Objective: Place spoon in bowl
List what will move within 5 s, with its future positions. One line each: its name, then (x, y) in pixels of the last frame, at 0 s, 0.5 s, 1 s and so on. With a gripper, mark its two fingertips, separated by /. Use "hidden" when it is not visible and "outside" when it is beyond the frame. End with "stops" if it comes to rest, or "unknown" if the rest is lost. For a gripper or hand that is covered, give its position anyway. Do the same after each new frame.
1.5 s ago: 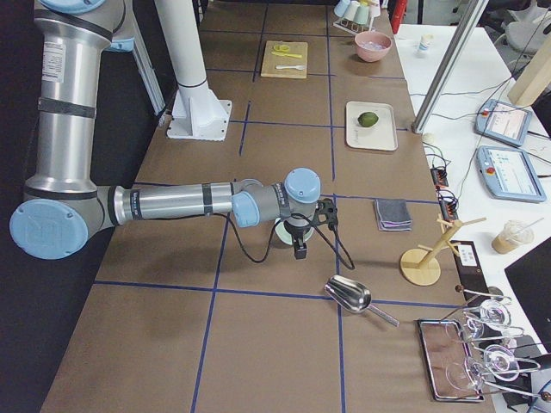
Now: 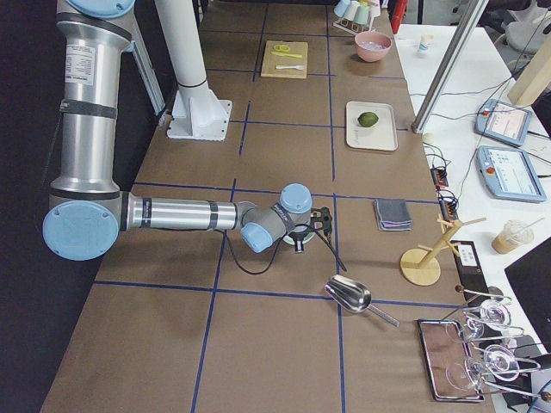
light green bowl: (296, 231) (309, 205) (320, 179) (312, 158) (304, 137) (295, 116) stops
robot's right gripper: (298, 243)/(299, 244) (305, 229)/(305, 230) (318, 188)/(318, 189) (316, 151)/(316, 152) (302, 129)/(302, 129) (292, 123)/(292, 124) (292, 123)/(292, 123) (295, 119)/(293, 124) (311, 114)/(307, 129) (325, 134)/(326, 151) (330, 181)/(338, 201)

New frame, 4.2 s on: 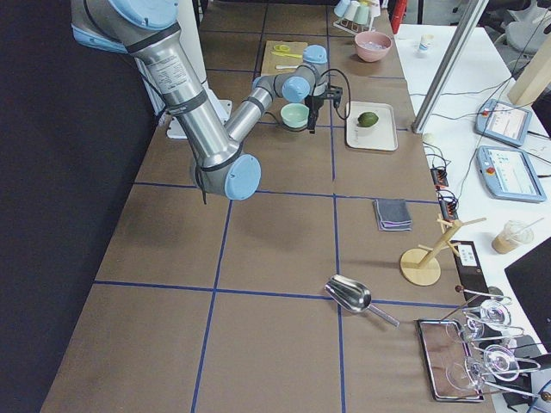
robot's left gripper: outside/(298, 0) outside/(301, 1) outside/(309, 1) outside/(312, 1) (310, 13)/(307, 19) (303, 35)/(301, 43) (298, 53)/(297, 61) (294, 60)/(292, 69) (292, 63)/(290, 72) stops
robot's right gripper: (316, 119)/(313, 134) (328, 149)/(332, 167) (324, 203)/(336, 225) (286, 252)/(295, 281) (286, 252)/(291, 282) stops

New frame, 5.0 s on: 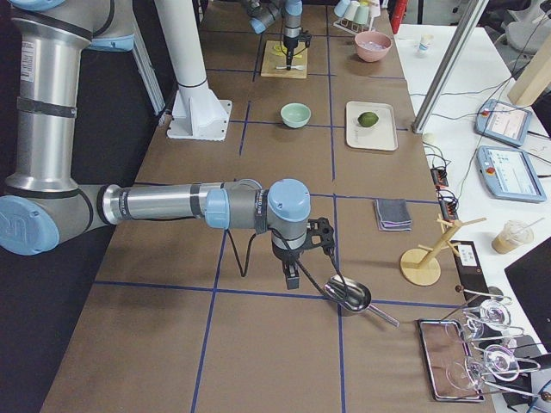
white plastic spoon: (291, 67) (291, 67) (294, 69) (290, 82) (288, 92) (288, 99) (288, 107) stops
robot's left gripper: (291, 66)/(290, 72) (290, 69)/(290, 70) (293, 70)/(293, 72) (290, 86)/(288, 87) (287, 96)/(285, 97) (292, 109)/(290, 110) (296, 105)/(288, 112) (304, 94)/(296, 103) (313, 65)/(305, 74) (316, 32)/(312, 42) (315, 1)/(311, 10)

